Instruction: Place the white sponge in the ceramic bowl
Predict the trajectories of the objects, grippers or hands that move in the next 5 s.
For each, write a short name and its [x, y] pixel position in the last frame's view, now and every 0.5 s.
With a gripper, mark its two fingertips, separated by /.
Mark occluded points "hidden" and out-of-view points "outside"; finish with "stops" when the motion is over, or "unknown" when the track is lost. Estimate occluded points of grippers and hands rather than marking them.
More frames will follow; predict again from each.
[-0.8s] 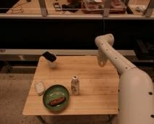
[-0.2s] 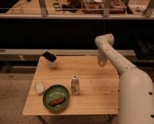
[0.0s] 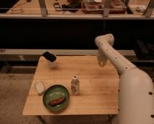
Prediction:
robot's right gripper: [102, 67]/[100, 66] [102, 67]/[100, 66] [102, 67]/[100, 66] [102, 66]/[100, 66] [87, 57]/[85, 58] [59, 67]/[58, 68] [47, 81]/[42, 85] [42, 77]/[37, 81] [32, 69]/[28, 72] [29, 73]/[26, 76] [32, 76]/[25, 82]

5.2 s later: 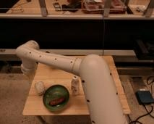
white sponge: [40, 88] [40, 88] [40, 88] [40, 88] [40, 88] [40, 88] [40, 89] [39, 87] [39, 84] [41, 85] [50, 93]
robot's right gripper: [35, 76]/[25, 84] [41, 78]/[28, 87] [39, 81]/[26, 91] [40, 82]/[27, 91] [42, 79]/[29, 88] [42, 80]/[29, 89] [45, 82]/[32, 91] [44, 84]/[33, 90] [39, 84]/[36, 86] [40, 82]/[37, 83] [48, 91]/[44, 93]

